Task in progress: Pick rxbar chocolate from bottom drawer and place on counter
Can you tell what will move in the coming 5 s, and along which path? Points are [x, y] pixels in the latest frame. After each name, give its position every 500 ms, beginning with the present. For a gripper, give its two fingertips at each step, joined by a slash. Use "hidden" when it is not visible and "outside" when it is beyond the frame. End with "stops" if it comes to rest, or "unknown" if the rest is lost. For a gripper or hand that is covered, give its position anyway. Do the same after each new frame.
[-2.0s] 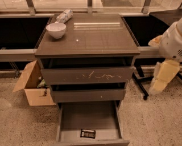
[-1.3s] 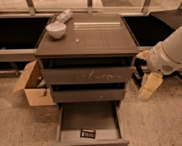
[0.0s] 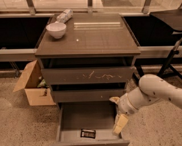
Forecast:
robot gripper: [110, 99]/[115, 134] [109, 101]/[114, 134] [104, 105]/[107, 134] [97, 110]/[100, 135] [93, 111]/[96, 136] [90, 112]/[92, 136] [89, 112]/[91, 135] [88, 112]/[89, 134] [85, 113]/[86, 135] [83, 116]/[84, 138] [84, 119]/[84, 140]

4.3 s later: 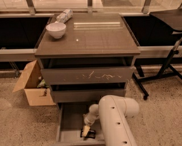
black rxbar chocolate bar: [88, 134] [88, 134] [88, 134] [88, 134] [89, 133] [89, 132] [90, 129] [91, 125] [91, 125] [90, 125] [88, 124]
robot gripper: [83, 115]/[84, 137] [83, 118]/[84, 139] [85, 119]/[84, 140] [85, 121]/[85, 139] [85, 125]/[85, 137] [84, 127]/[85, 135] [85, 124]/[86, 132] [86, 120]/[88, 129] [86, 119]/[88, 129] [85, 120]/[88, 130] [82, 119]/[86, 128]

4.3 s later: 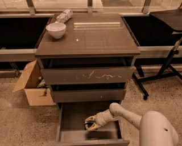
black rxbar chocolate bar: [91, 126] [89, 124] [87, 122] [86, 120] [88, 115] [87, 101] [87, 97] [90, 86] [94, 68] [98, 54] [99, 48]
robot gripper: [85, 121]/[88, 130] [83, 119]/[87, 129] [81, 118]/[85, 128] [80, 116]/[85, 125] [81, 111]/[86, 121] [80, 97]/[86, 108] [80, 93]/[87, 103] [82, 82]/[89, 93] [85, 63]/[93, 76] [87, 49]/[96, 63] [89, 42]/[97, 57]

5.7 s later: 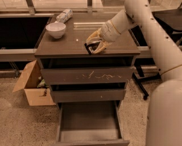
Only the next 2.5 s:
black rxbar chocolate bar: [95, 47] [95, 42] [97, 39] [98, 42] [96, 47] [96, 47]
robot gripper: [87, 41]/[94, 53] [87, 37]/[94, 48] [89, 33]/[96, 45] [90, 31]/[99, 47] [89, 22]/[105, 50] [89, 19]/[105, 51]

